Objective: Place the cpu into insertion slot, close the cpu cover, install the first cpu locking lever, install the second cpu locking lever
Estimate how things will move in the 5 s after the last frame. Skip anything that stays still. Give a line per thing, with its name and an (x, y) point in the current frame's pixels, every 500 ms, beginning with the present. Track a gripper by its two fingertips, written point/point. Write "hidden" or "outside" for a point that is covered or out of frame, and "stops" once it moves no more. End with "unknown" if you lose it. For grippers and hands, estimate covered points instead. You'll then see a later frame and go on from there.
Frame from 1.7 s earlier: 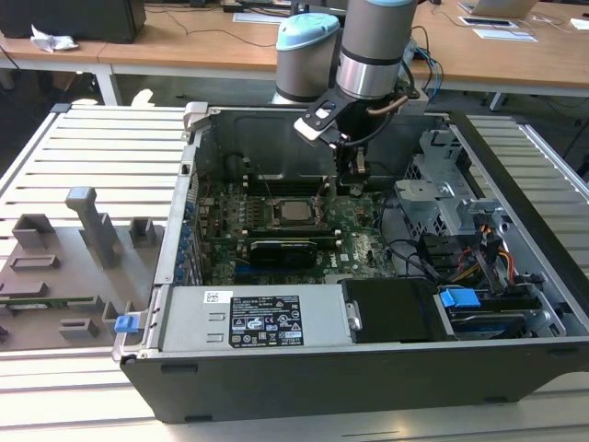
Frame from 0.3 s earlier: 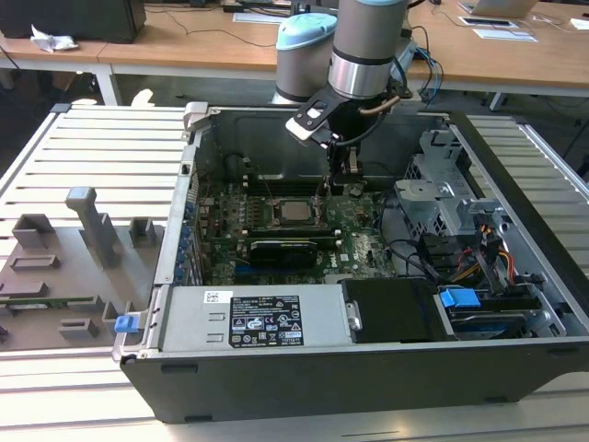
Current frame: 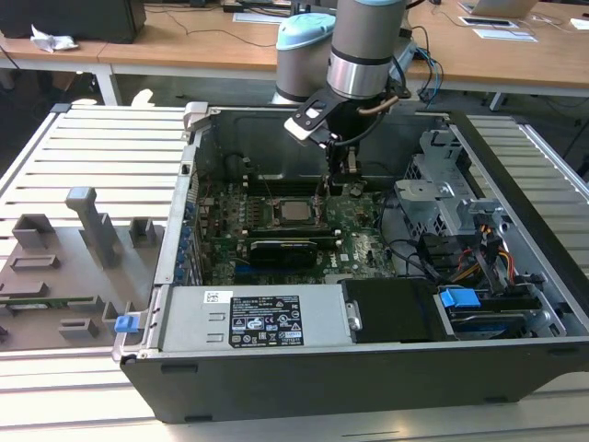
metal CPU socket cover: (318, 196) (317, 196) (316, 196) (316, 196) (308, 201) (301, 206) (296, 209) stops
metal CPU locking lever: (326, 204) (325, 204) (325, 204) (324, 204) (322, 205) (320, 206) (318, 206) (316, 207) (314, 207) stops
gripper: (333, 194)/(333, 194) (332, 194)/(332, 194) (331, 194)/(330, 194) (329, 194)/(329, 194) (328, 194)/(327, 194) (325, 194)/(325, 194) (319, 195)/(319, 194) (313, 195)/(313, 194) (309, 195)/(308, 194) stops

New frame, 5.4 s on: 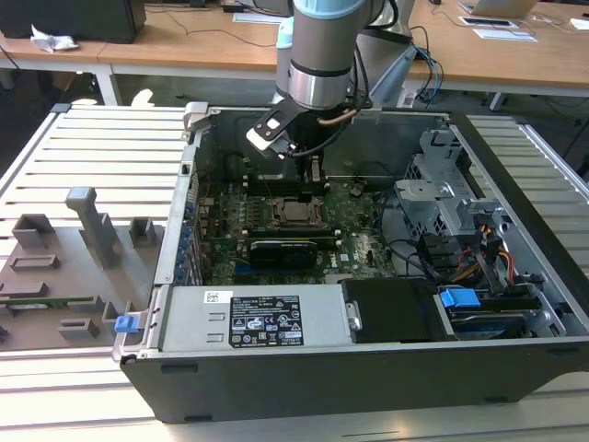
metal CPU locking lever: (310, 210) (307, 211) (305, 212) (302, 215) (300, 217) (298, 219) stops
gripper: (304, 201)/(304, 201) (297, 204)/(297, 204) (293, 206)/(293, 206) (288, 208)/(288, 208) (280, 210)/(280, 209) (274, 211)/(274, 211) (274, 213)/(274, 213) (274, 214)/(274, 214) (275, 212)/(275, 212) (275, 210)/(275, 210) (287, 210)/(287, 210)

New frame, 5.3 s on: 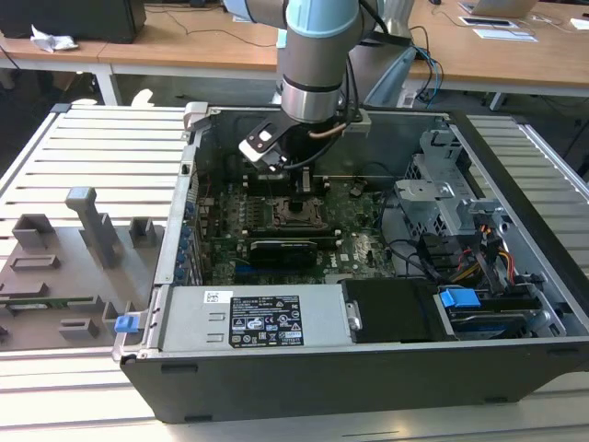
gripper: (295, 210)/(295, 210) (299, 213)/(299, 212) (300, 211)/(300, 210) (300, 206)/(300, 206) (301, 201)/(301, 201) (302, 196)/(301, 196) (302, 192)/(302, 192) stops

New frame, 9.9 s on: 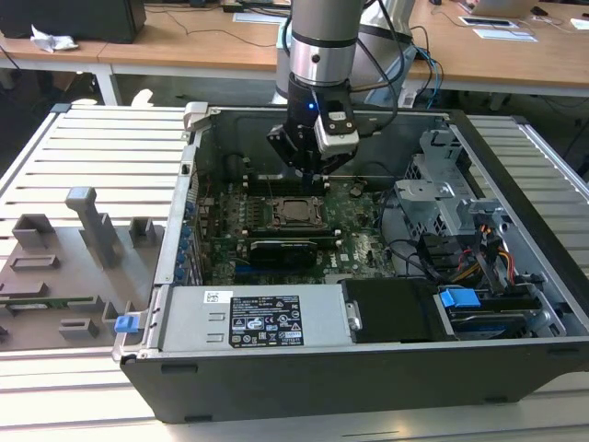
gripper: (307, 191)/(307, 191) (307, 191)/(307, 191) (308, 191)/(307, 190) (308, 190)/(307, 190) (308, 190)/(308, 190) (309, 190)/(308, 190) (309, 190)/(308, 190) (309, 190)/(309, 190) (309, 186)/(309, 186) (305, 186)/(305, 186) (296, 186)/(296, 186)

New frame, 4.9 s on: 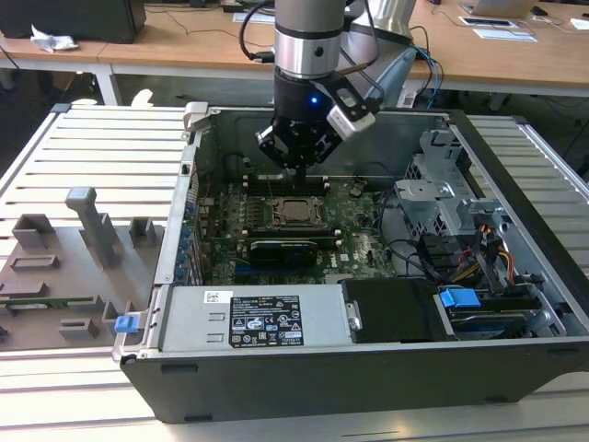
gripper: (297, 186)/(297, 186) (290, 186)/(290, 186) (283, 186)/(282, 186) (275, 186)/(274, 186) (271, 184)/(270, 184) (267, 183)/(267, 183) (263, 183)/(263, 183) (259, 182)/(259, 182) (259, 172)/(258, 172) stops

